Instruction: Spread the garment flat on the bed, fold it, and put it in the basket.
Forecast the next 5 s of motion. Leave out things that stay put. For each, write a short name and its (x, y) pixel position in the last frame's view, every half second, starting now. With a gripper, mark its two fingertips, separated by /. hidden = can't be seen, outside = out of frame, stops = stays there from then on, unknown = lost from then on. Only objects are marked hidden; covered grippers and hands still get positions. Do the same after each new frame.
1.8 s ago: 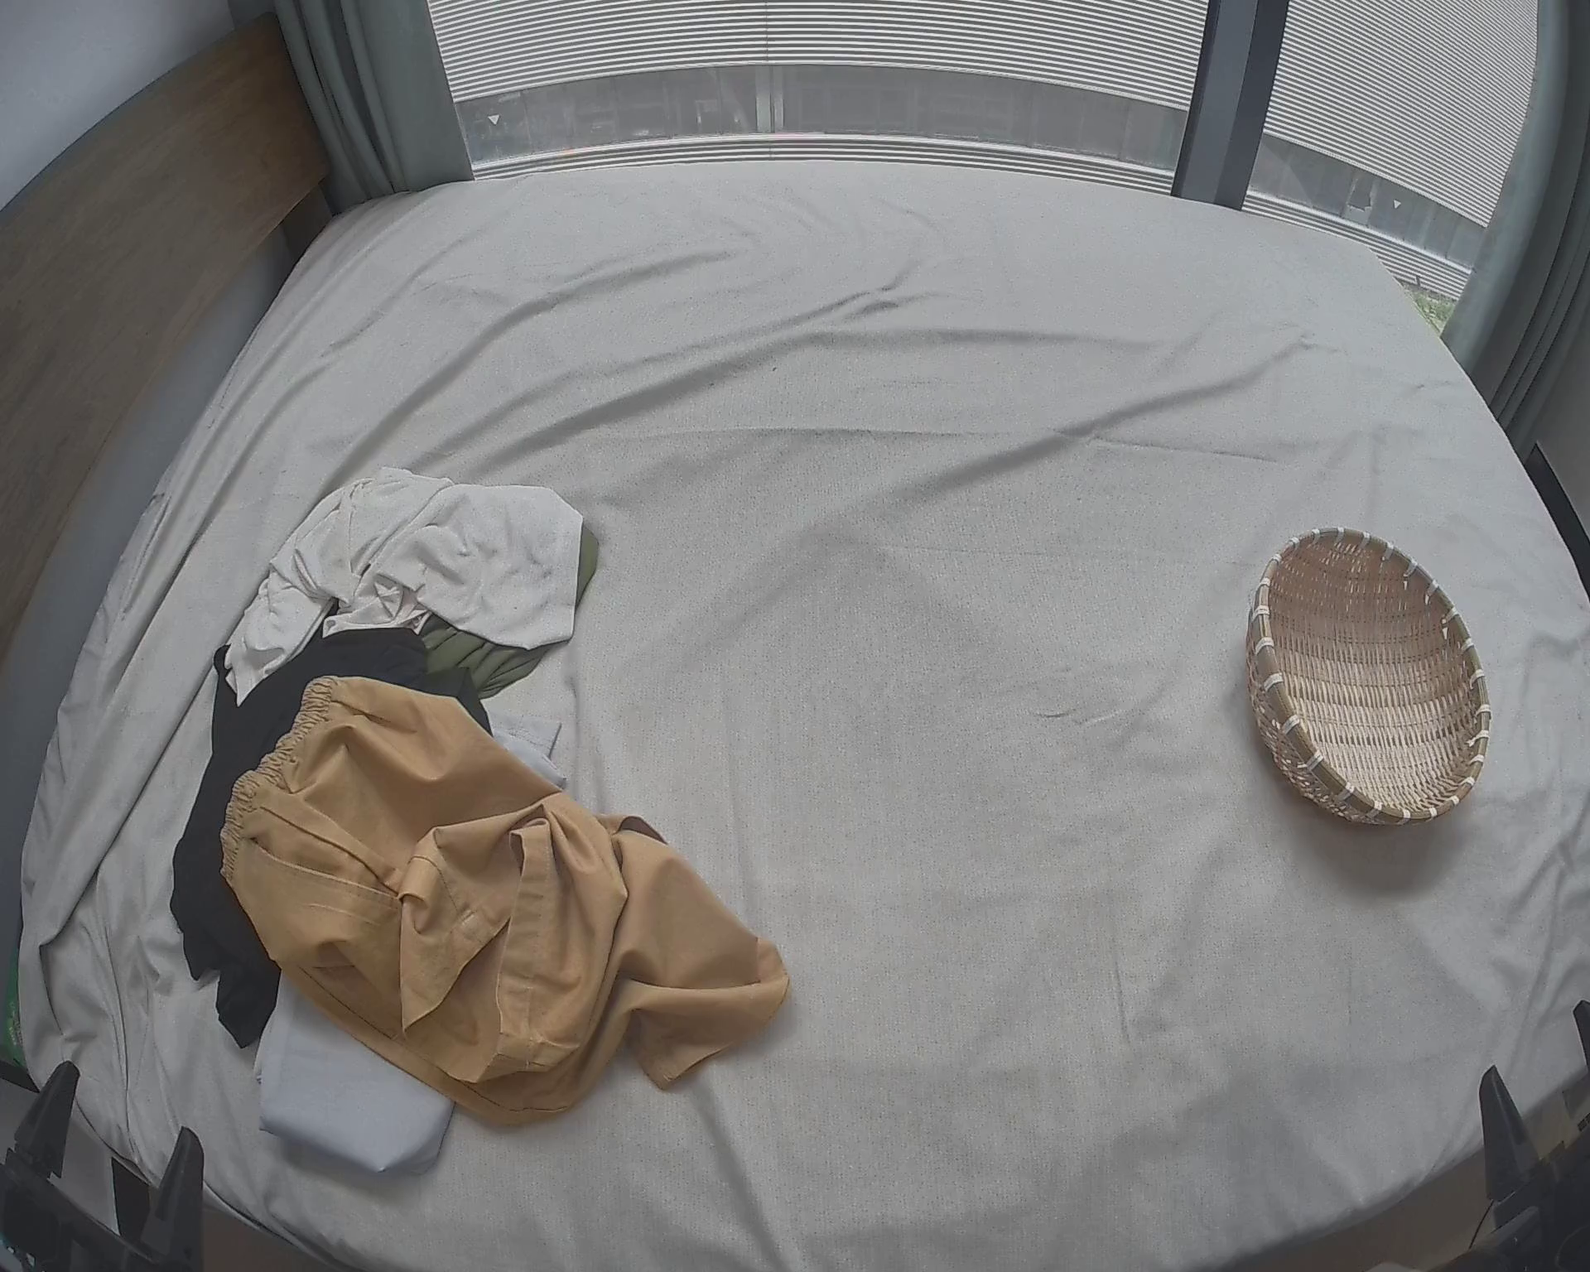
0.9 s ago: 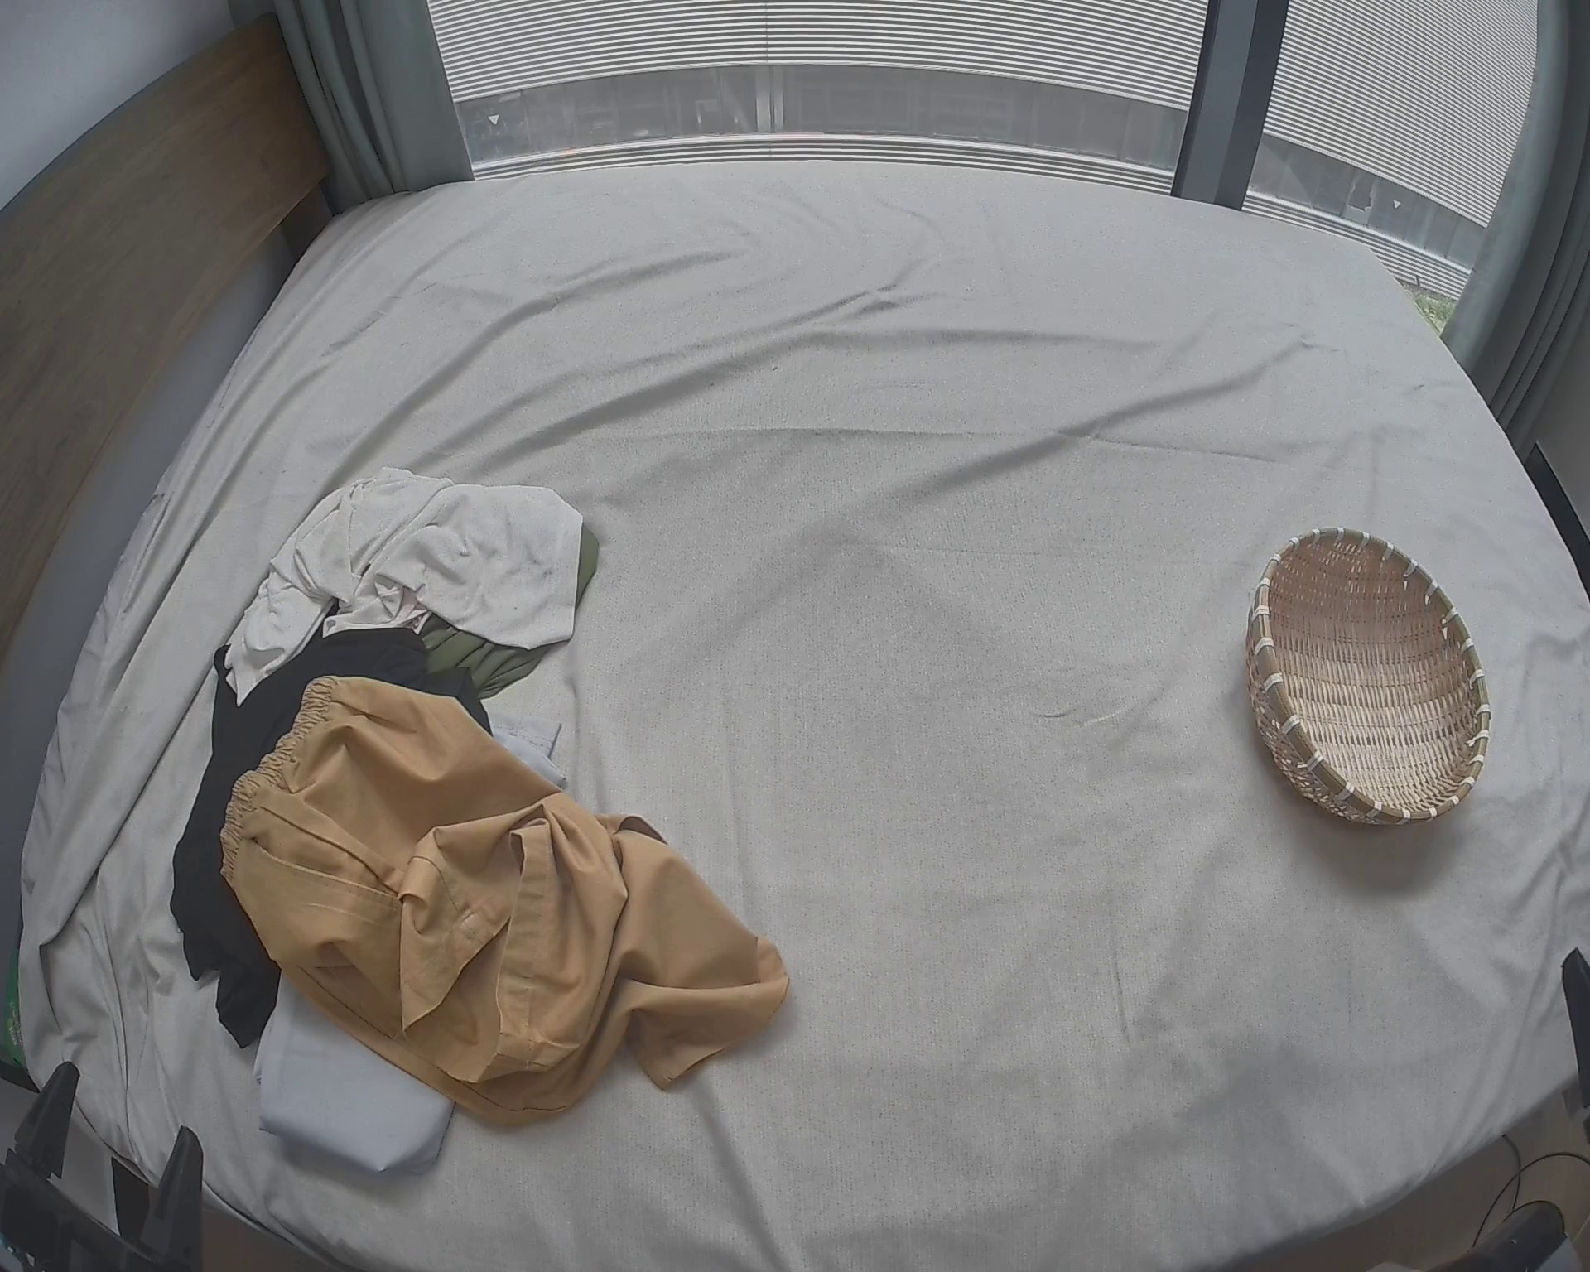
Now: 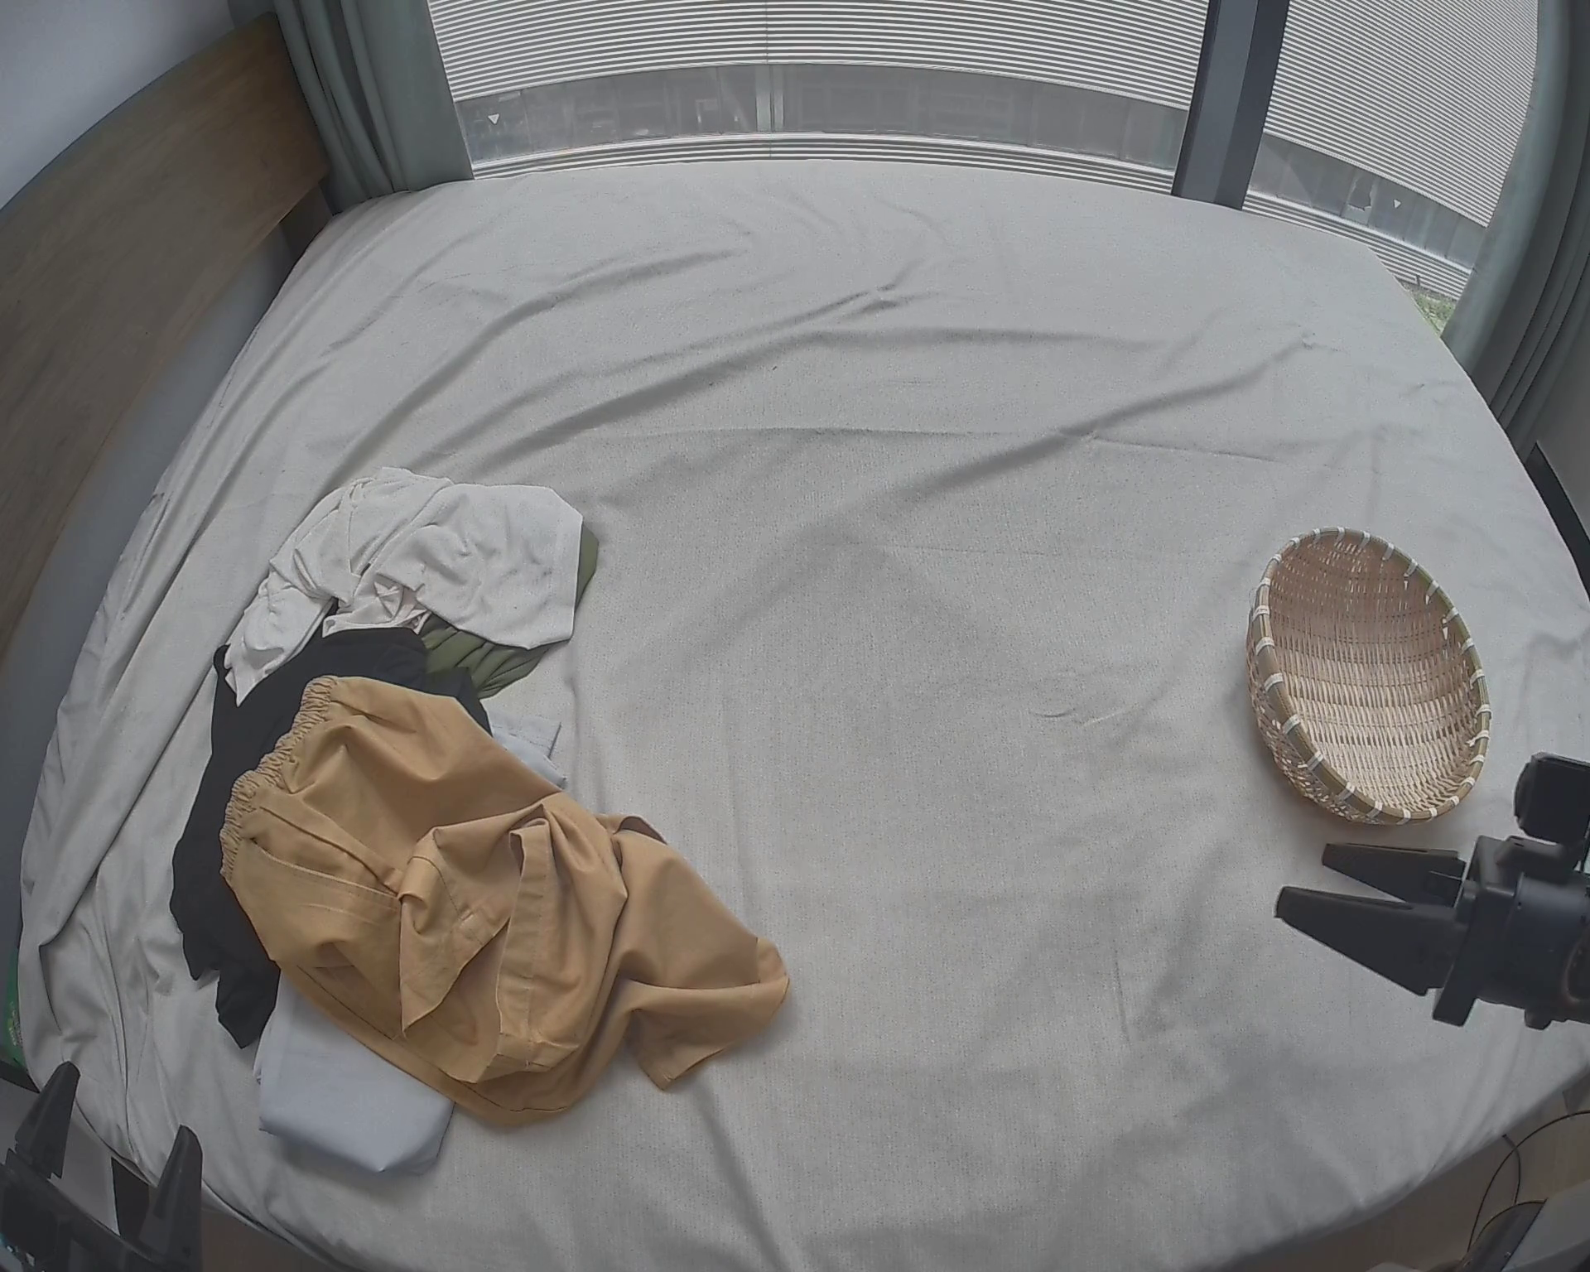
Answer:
tan drawstring shorts: (482, 909) (482, 909) (482, 909) (482, 909) (482, 909) (482, 909) (480, 909) (485, 912) (500, 917) (551, 926) (626, 937)
robot's right gripper: (1279, 886)/(1324, 841) (1092, 912)/(1169, 868) (898, 951)/(998, 908) (785, 978)/(891, 940) (730, 987)/(835, 957) (675, 998)/(780, 973) (709, 980)/(742, 973) (762, 994)/(768, 993) (819, 986)/(825, 984) (882, 972)/(888, 970) (974, 949)/(980, 947)

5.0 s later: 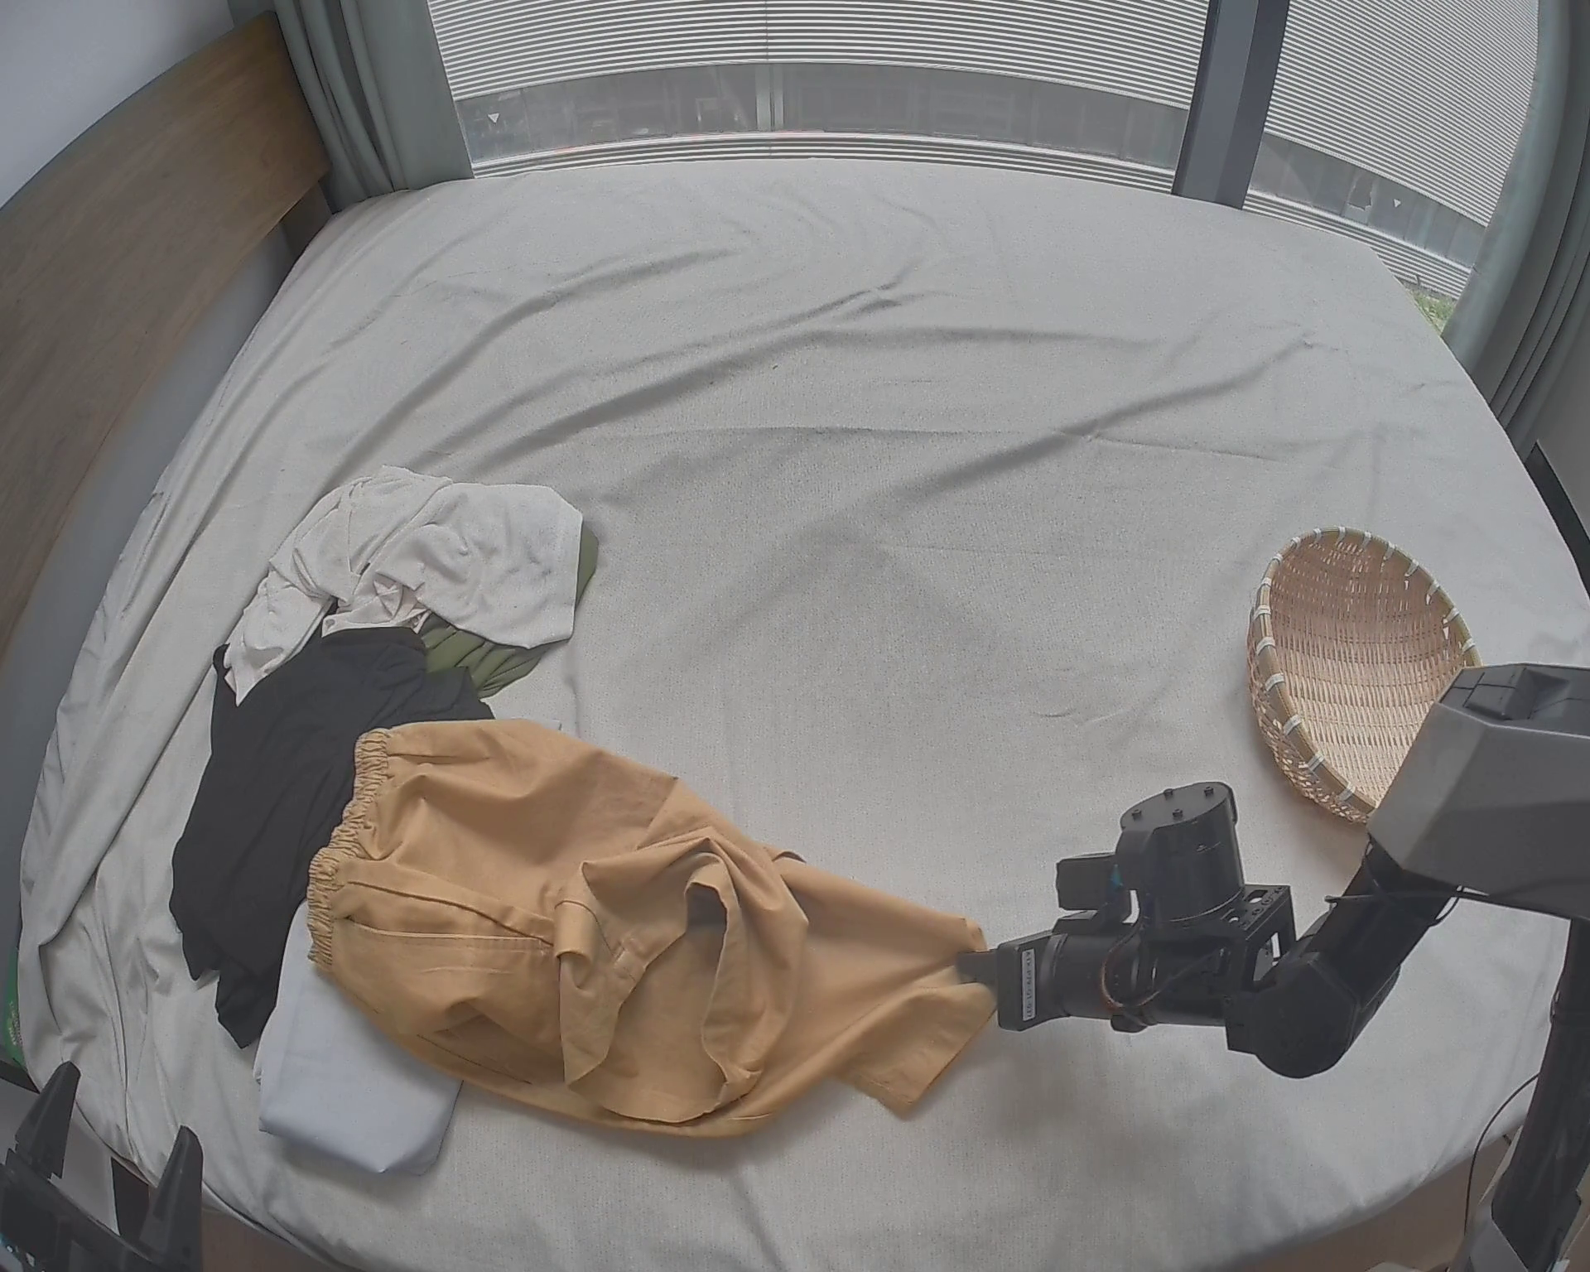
tan drawstring shorts: (626, 937) (701, 943) (775, 949) (833, 952) (880, 954) stops
robot's left gripper: (74, 1064)/(184, 1130) (73, 1064)/(184, 1129) (73, 1064)/(184, 1130) (73, 1064)/(184, 1130) (74, 1064)/(185, 1130) (78, 1065)/(194, 1138) (47, 1040)/(161, 1117) (20, 880)/(85, 940) (186, 777)/(265, 785) (276, 770)/(373, 767) (312, 799)/(414, 796)
robot's right gripper: (974, 949)/(980, 947) (1055, 926)/(1061, 925) (1132, 940)/(1137, 939) (1204, 916)/(1209, 915) (1196, 895)/(1238, 889) (1200, 803)/(1286, 792) (1147, 848)/(1230, 806) (1067, 913)/(1144, 867) (971, 991)/(1056, 953) (915, 1018)/(1006, 1000) (887, 1038)/(979, 1021)

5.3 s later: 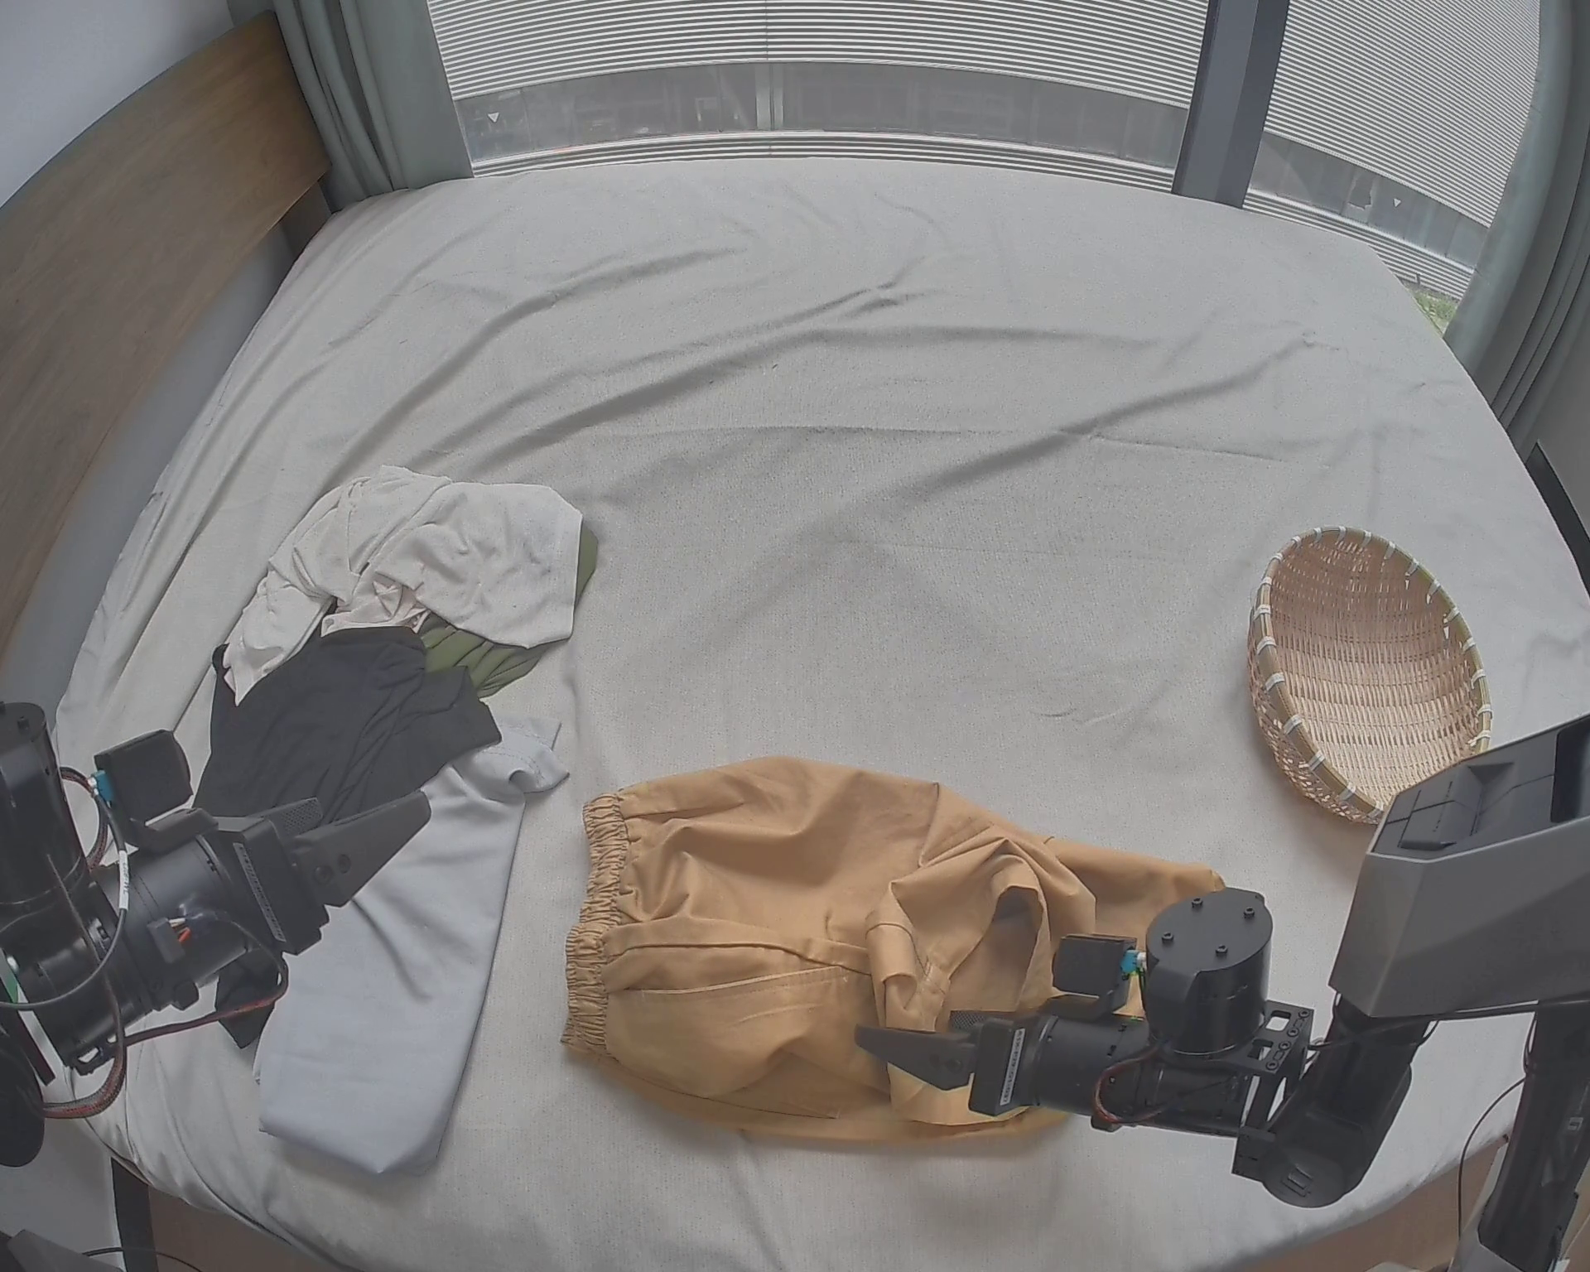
robot's left gripper: (316, 804)/(419, 802) (312, 788)/(413, 785) (309, 785)/(410, 782) (308, 779)/(408, 776) (310, 785)/(411, 783) (309, 786)/(410, 784) (307, 786)/(407, 785) (307, 785)/(407, 785) (309, 786)/(409, 785) (344, 779)/(442, 782) (427, 874)/(524, 867)
robot's right gripper: (857, 1021)/(950, 1007) (828, 984)/(920, 979) (864, 930)/(949, 935) (900, 885)/(951, 896) (956, 870)/(960, 871) (906, 854)/(967, 871) (865, 839)/(944, 861) (837, 860)/(916, 884) (866, 858)/(886, 865) (948, 841)/(952, 843) (1055, 799)/(1058, 801)

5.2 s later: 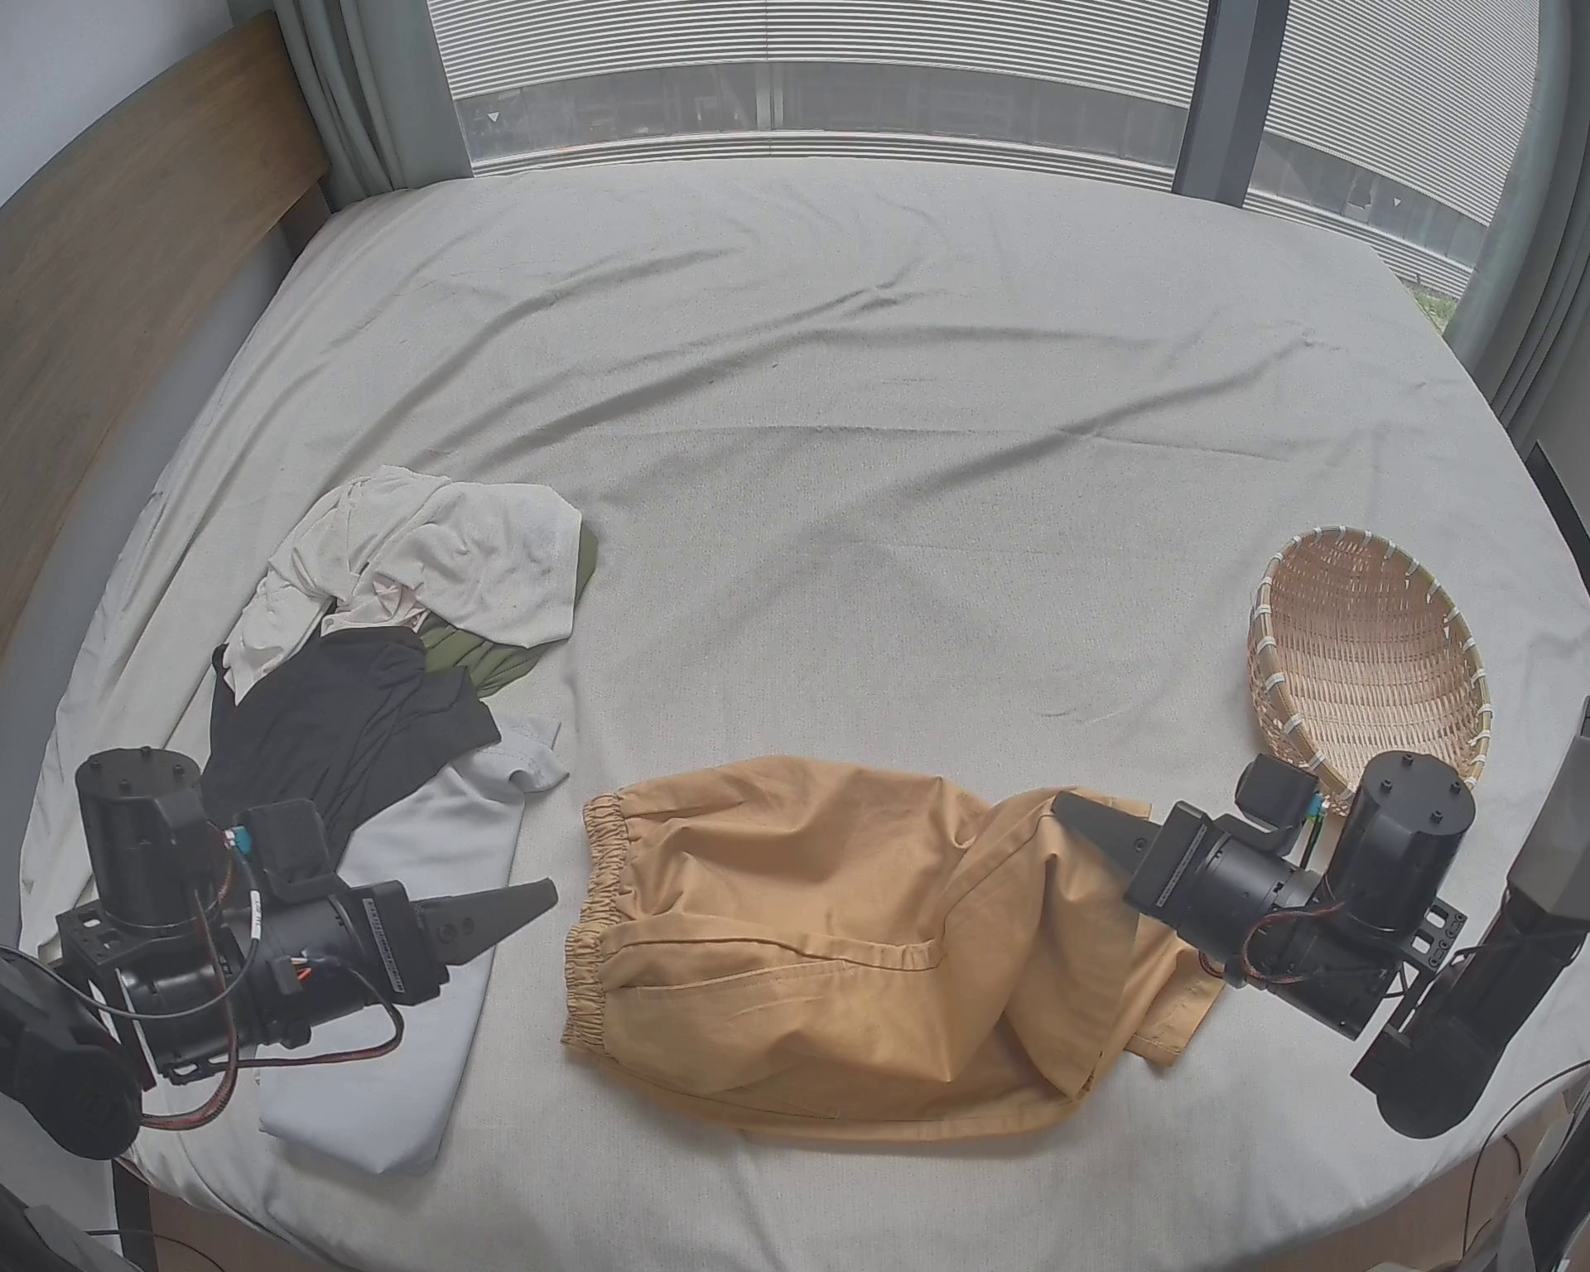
robot's left gripper: (456, 907)/(553, 896) (511, 928)/(610, 920) (546, 964)/(642, 956) (608, 972)/(702, 960) (617, 983)/(709, 977) (625, 995)/(717, 989) (653, 978)/(738, 972) (680, 975)/(766, 973) (699, 957)/(786, 953) (729, 953)/(734, 953) (727, 839)/(732, 839)
robot's right gripper: (1064, 792)/(1067, 794) (1066, 787)/(1069, 789) (1065, 786)/(1068, 788) (1065, 787)/(1068, 789) (1065, 785)/(1068, 787) (1065, 788)/(1068, 790) (1064, 789)/(1067, 791) (1059, 789)/(1062, 791) (1064, 790)/(1067, 792) (1066, 788)/(1069, 790) (1107, 764)/(1110, 766)

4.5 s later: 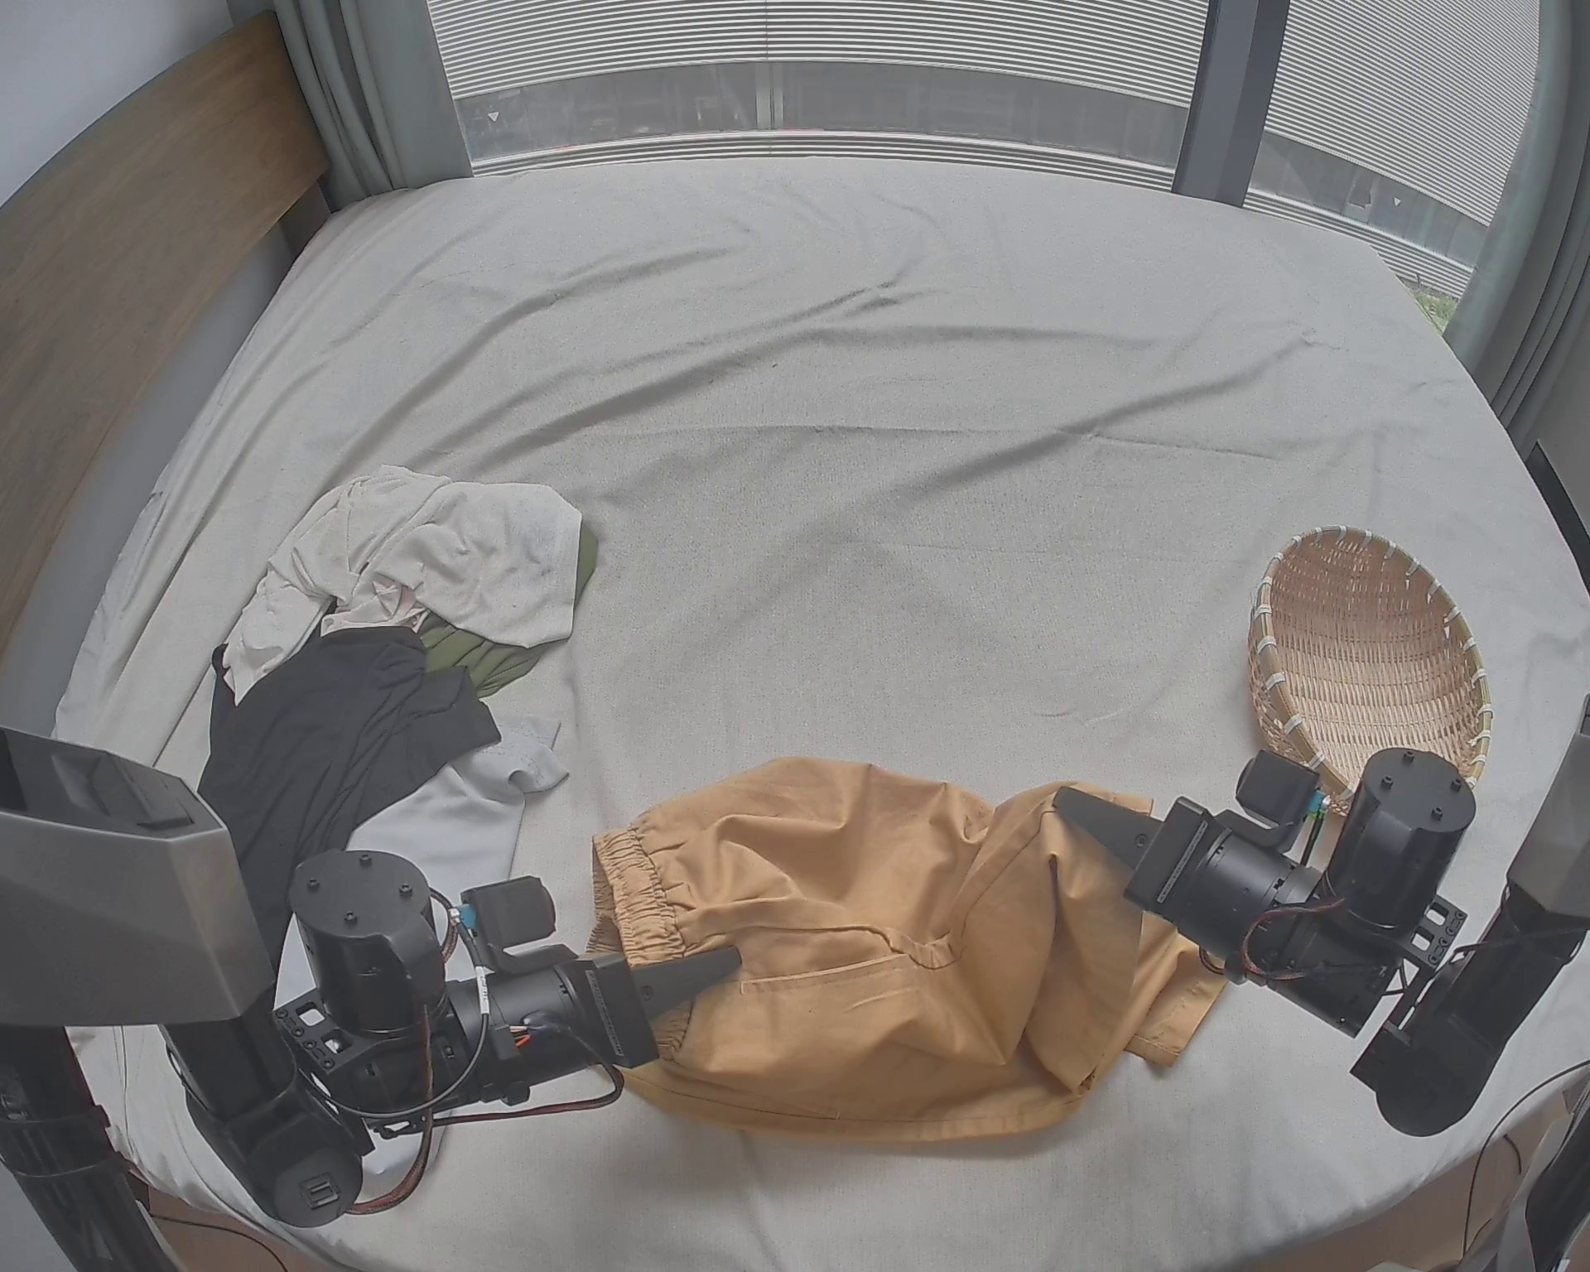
tan drawstring shorts: (894, 949) (899, 942) (900, 925) (901, 908) (903, 887) (906, 857) (908, 832) (911, 807) (914, 786) stops
robot's left gripper: (729, 953)/(734, 953) (727, 839)/(732, 839) (718, 767)/(722, 766) (654, 719)/(659, 718) (590, 659)/(594, 658) (563, 630)/(567, 629) (542, 610)/(546, 609) (538, 617)/(542, 615) (525, 603)/(529, 601) (511, 602)/(515, 600) (512, 617)/(516, 615)
robot's right gripper: (1066, 788)/(1069, 790) (1107, 764)/(1110, 766) (1144, 725)/(1147, 727) (1159, 663)/(1161, 664) (1204, 600)/(1206, 602) (1239, 563)/(1241, 565) (1265, 543)/(1267, 546) (1304, 511)/(1306, 513) (1328, 458)/(1329, 460) (1336, 455)/(1337, 458) (1340, 458)/(1341, 461)

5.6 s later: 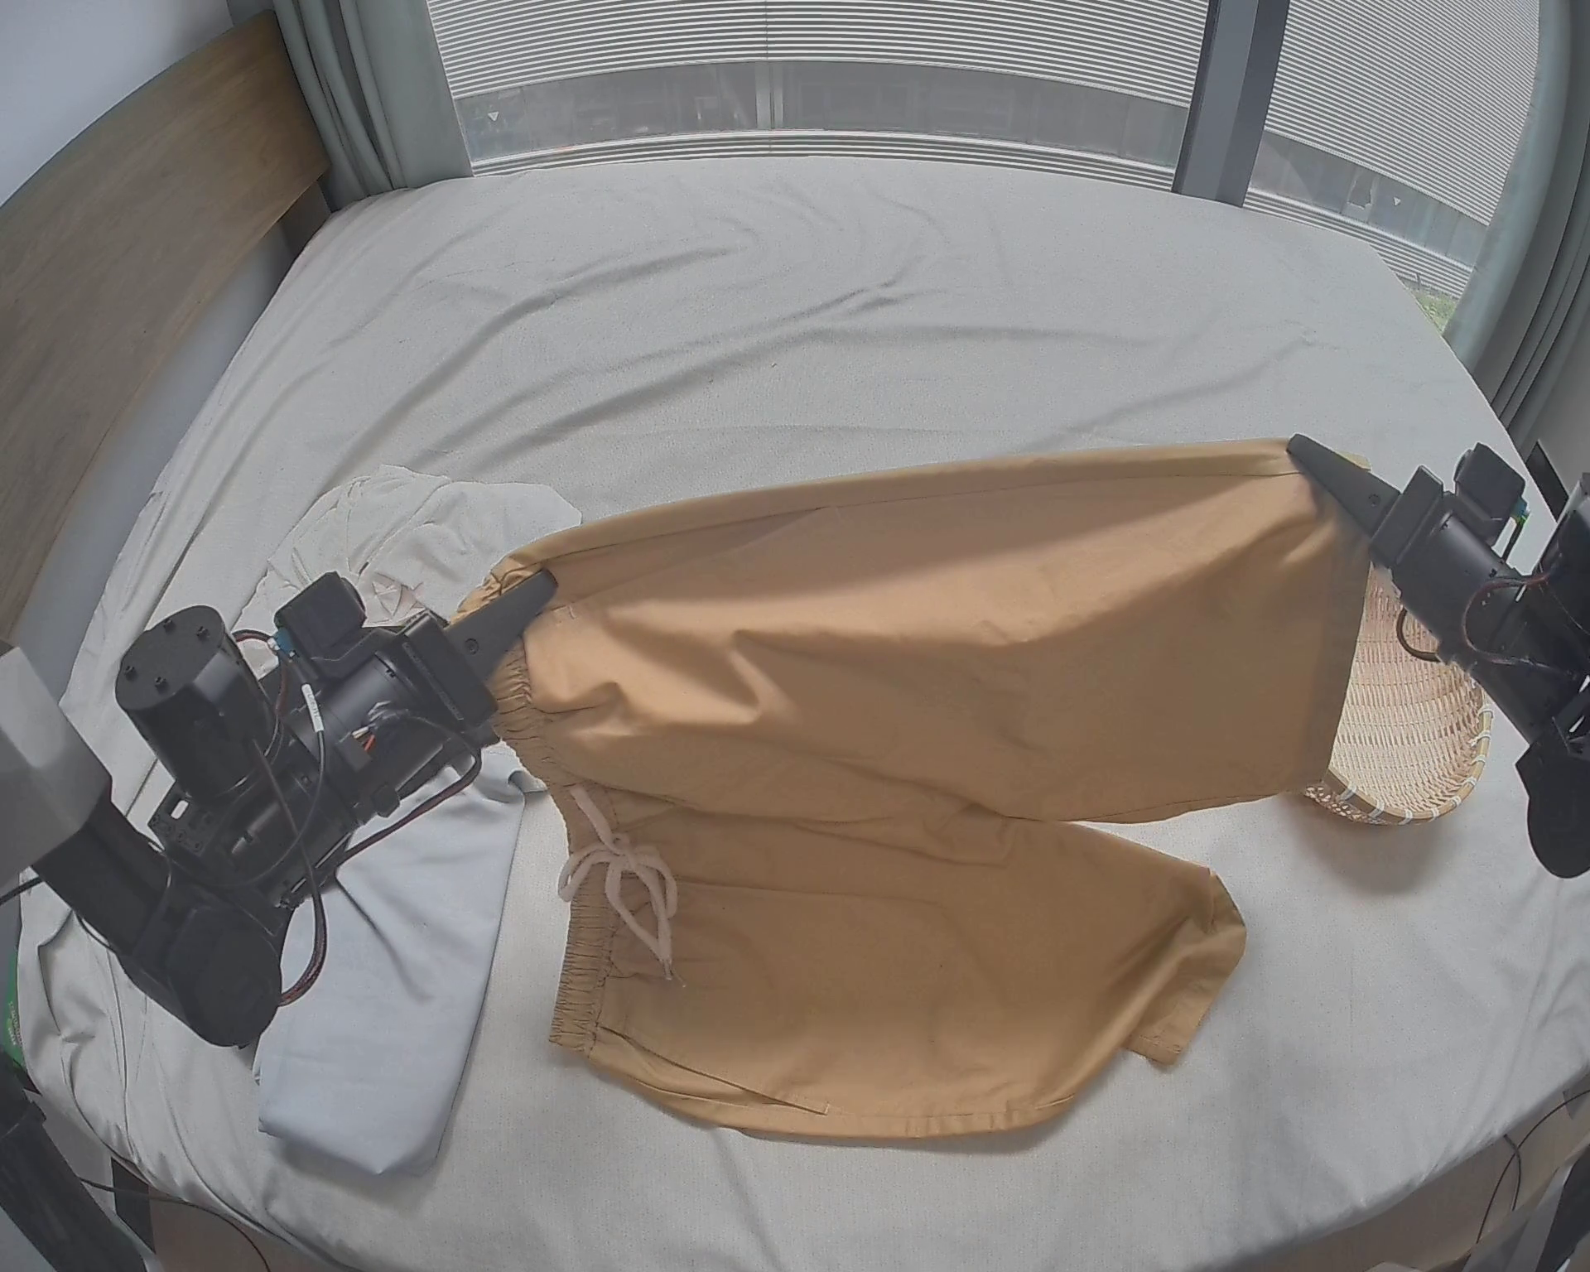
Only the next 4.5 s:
tan drawstring shorts: (909, 770) (897, 773) (887, 773) (881, 781) (872, 804) stops
robot's left gripper: (539, 580)/(544, 578) (542, 576)/(546, 574) (554, 544)/(558, 541) (561, 545)/(564, 542) (551, 577)/(598, 543) (544, 630)/(608, 579) (493, 664)/(558, 605) (465, 726)/(531, 670) (490, 845)/(561, 805) (525, 896)/(601, 862)
robot's right gripper: (1298, 433)/(1299, 436) (1247, 435)/(1248, 437) (1207, 439)/(1209, 441) (1173, 446)/(1175, 448) (1146, 439)/(1181, 469) (1132, 416)/(1177, 456) (1159, 447)/(1207, 483) (1190, 550)/(1236, 581) (1214, 714)/(1270, 727) (1221, 805)/(1273, 838)

